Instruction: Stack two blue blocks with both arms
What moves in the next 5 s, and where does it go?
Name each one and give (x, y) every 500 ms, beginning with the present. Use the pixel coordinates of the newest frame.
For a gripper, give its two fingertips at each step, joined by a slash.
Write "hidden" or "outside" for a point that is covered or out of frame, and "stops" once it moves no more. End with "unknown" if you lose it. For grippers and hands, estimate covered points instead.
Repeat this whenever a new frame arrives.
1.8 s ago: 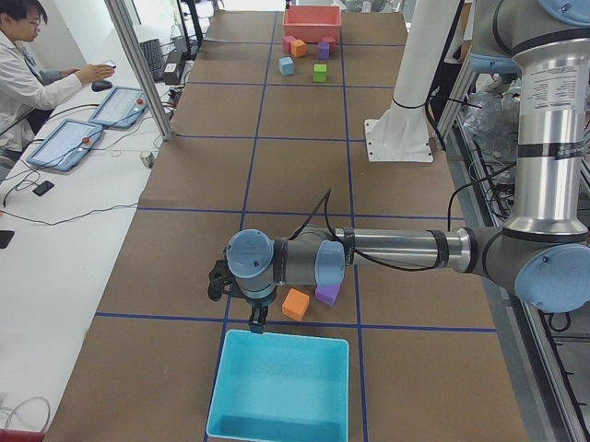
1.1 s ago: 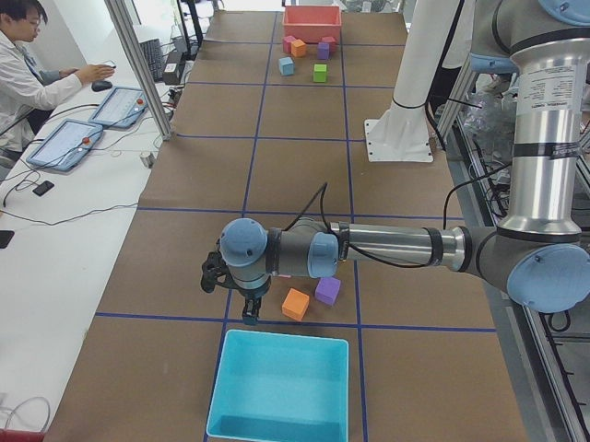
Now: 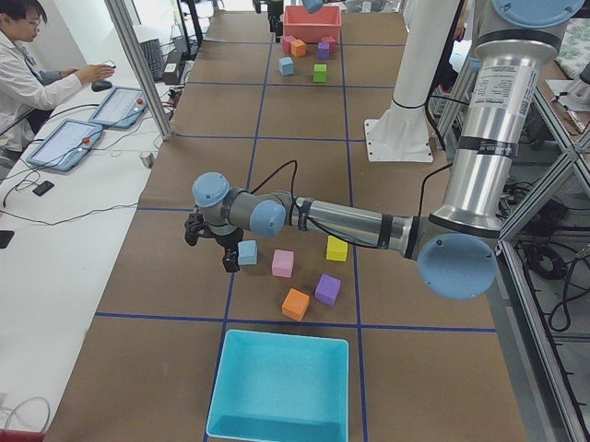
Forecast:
light blue block: (286, 66) (286, 66) (286, 66) (286, 66) (286, 66) (286, 66) (286, 66) (284, 69) (282, 72) (279, 76) (278, 86)
robot's left gripper: (236, 269)/(240, 242) (238, 256)/(239, 233) (239, 254)/(240, 231) (239, 254)/(240, 232) (239, 255)/(240, 233) (239, 256)/(240, 233) (239, 256)/(240, 233) (239, 256)/(240, 233) (240, 259)/(241, 236) (241, 261)/(242, 238) (243, 262)/(244, 240)
robot's right gripper: (277, 43)/(272, 34) (281, 48)/(275, 38) (283, 52)/(278, 43) (284, 65)/(279, 56) (286, 65)/(281, 57) (287, 66)/(283, 57) (289, 70)/(284, 61) (287, 72)/(284, 65) (284, 70)/(280, 65) (277, 75)/(276, 69) (279, 91)/(279, 85)

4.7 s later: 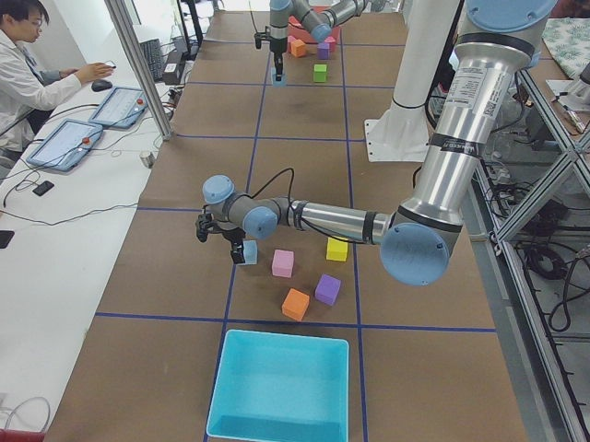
light blue block: (278, 77) (278, 93) (278, 109) (278, 122) hidden hidden (281, 134) stops
light blue block: (247, 252) (247, 249) (246, 243) (242, 208) (249, 170) (254, 154) (260, 141) (265, 130) (270, 125) (276, 123) (281, 120)
robot's left gripper: (242, 262)/(243, 239) (245, 262)/(246, 241) (245, 252)/(245, 238) (241, 216)/(240, 204) (249, 175)/(246, 164) (257, 160)/(254, 150) (260, 149)/(258, 138) (266, 136)/(265, 126) (270, 127)/(271, 118) (280, 127)/(279, 118) (283, 127)/(282, 118)
robot's right gripper: (278, 82)/(277, 76) (279, 98)/(279, 91) (277, 113)/(278, 106) (277, 126)/(279, 118) (279, 135)/(280, 127) (280, 137)/(280, 127) (272, 129)/(273, 117) (264, 106)/(265, 94) (259, 91)/(260, 80) (256, 83)/(258, 72) (256, 79)/(258, 68)

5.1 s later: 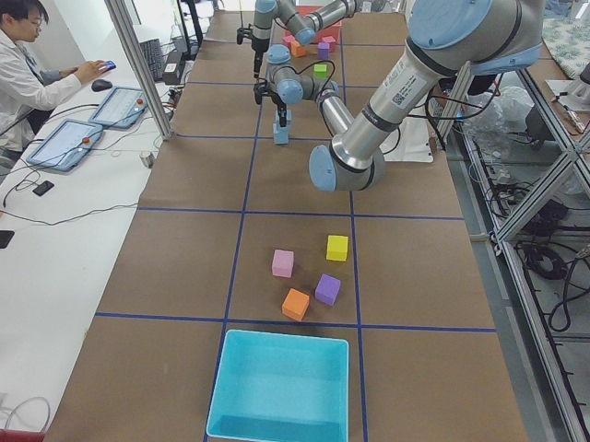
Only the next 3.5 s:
robot's left gripper: (283, 127)/(282, 117) (282, 127)/(282, 117) (282, 128)/(281, 118) (282, 129)/(281, 114) (274, 125)/(273, 108) (252, 149)/(255, 129) (238, 208)/(246, 184) (252, 273)/(262, 245)
robot's right gripper: (256, 79)/(258, 68) (256, 79)/(258, 68) (256, 78)/(258, 68) (256, 78)/(258, 67) (248, 64)/(251, 54) (252, 33)/(256, 25) (276, 15)/(280, 8) (298, 13)/(300, 5)

